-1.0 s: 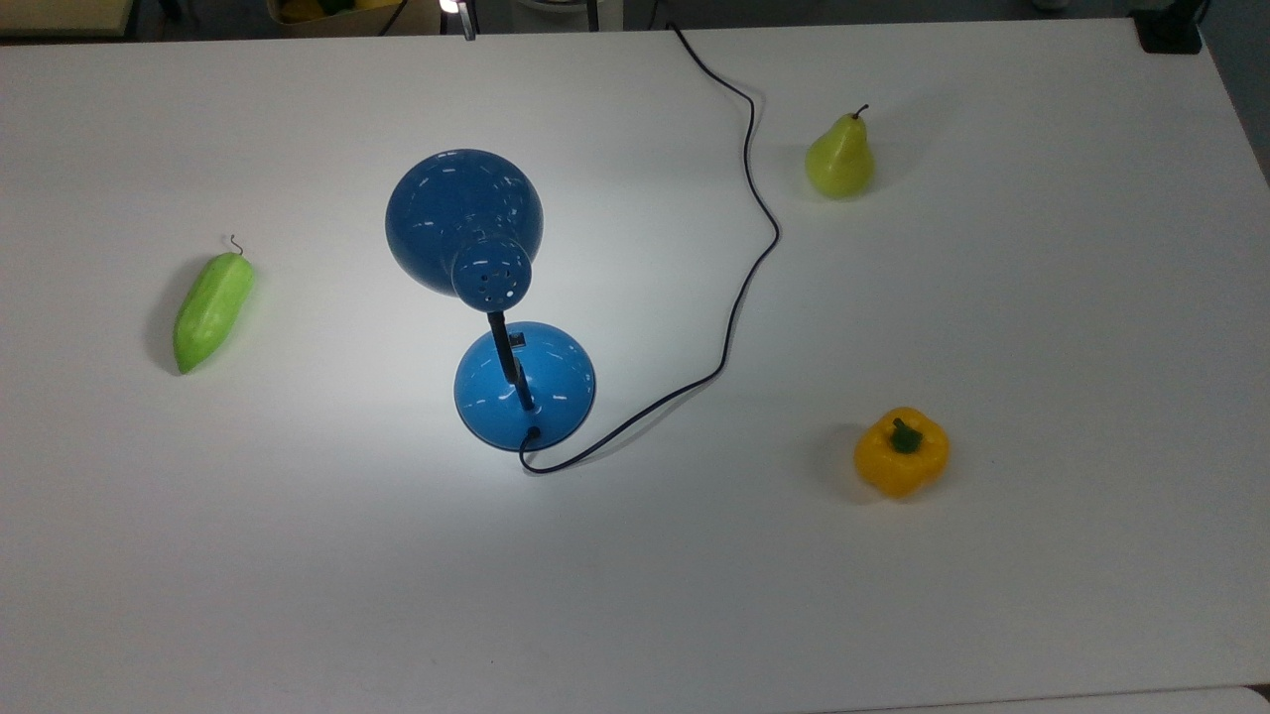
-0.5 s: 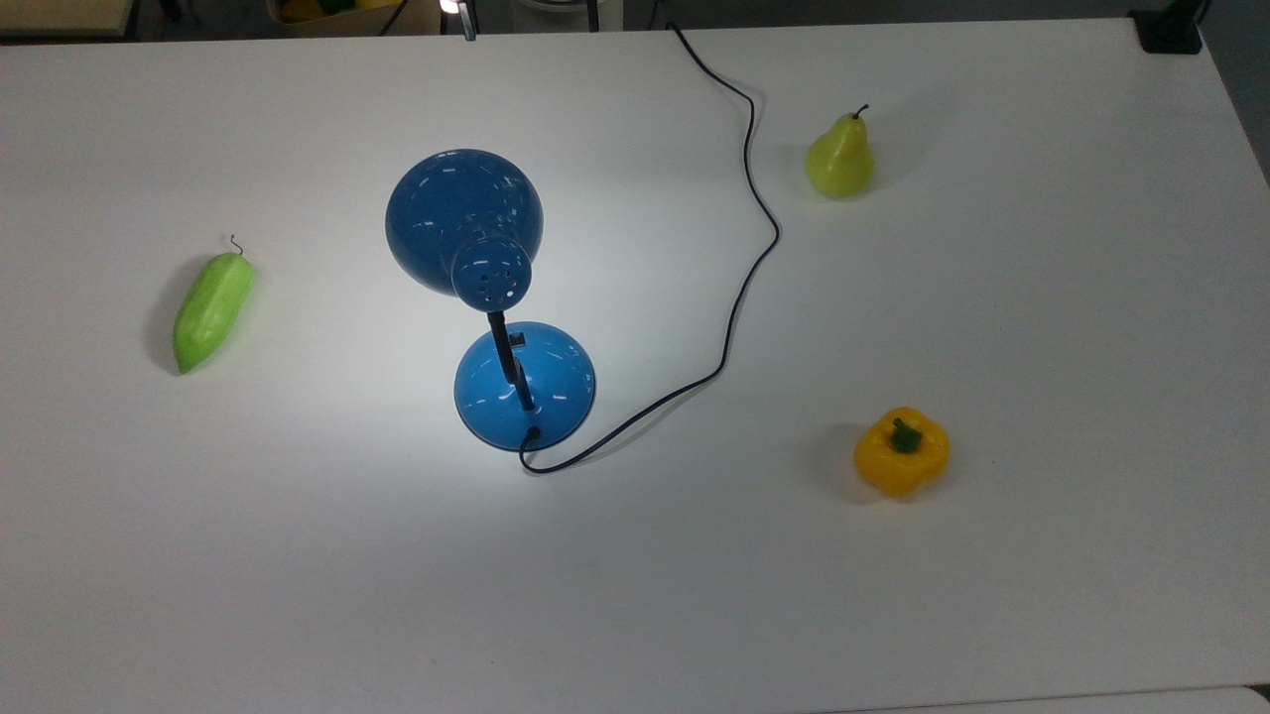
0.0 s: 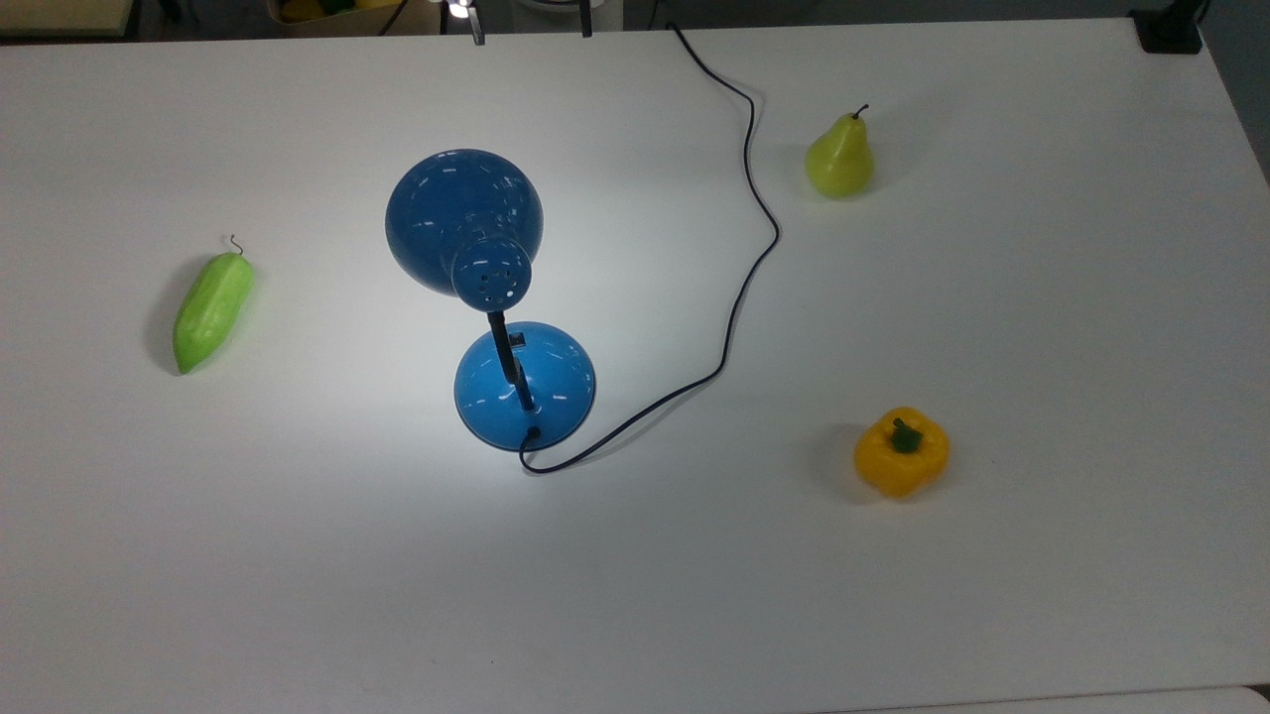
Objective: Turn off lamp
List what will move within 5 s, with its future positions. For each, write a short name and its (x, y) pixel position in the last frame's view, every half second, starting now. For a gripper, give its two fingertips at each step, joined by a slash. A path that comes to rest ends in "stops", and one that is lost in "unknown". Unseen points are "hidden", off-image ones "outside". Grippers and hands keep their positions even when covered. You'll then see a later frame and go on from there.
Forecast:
black two-finger gripper: (478, 42)/(587, 34) (537, 59)/(547, 59) (545, 79)/(555, 79) (545, 114)/(555, 114) (539, 164)/(547, 164) (529, 219)/(537, 219) (502, 262)/(510, 262) (492, 291)/(500, 291) (491, 319)/(499, 319) (500, 335)/(508, 335) (511, 343)/(519, 341)

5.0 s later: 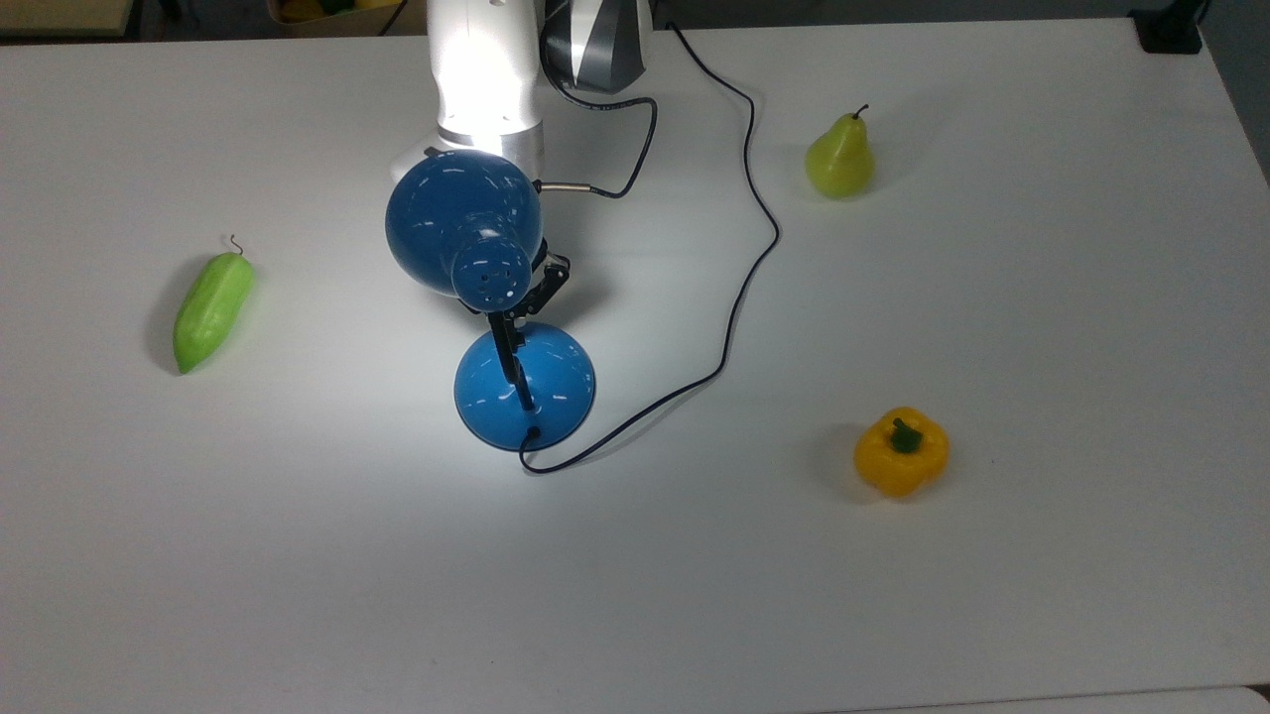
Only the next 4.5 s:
black two-finger gripper: (512, 343)/(520, 341) (512, 343)/(520, 341) (514, 343)/(522, 341) (516, 342)/(524, 341) (516, 337)/(524, 337) (517, 316)/(531, 316) (509, 221)/(551, 217) (484, 111)/(569, 97) outside (458, 16)/(581, 10)

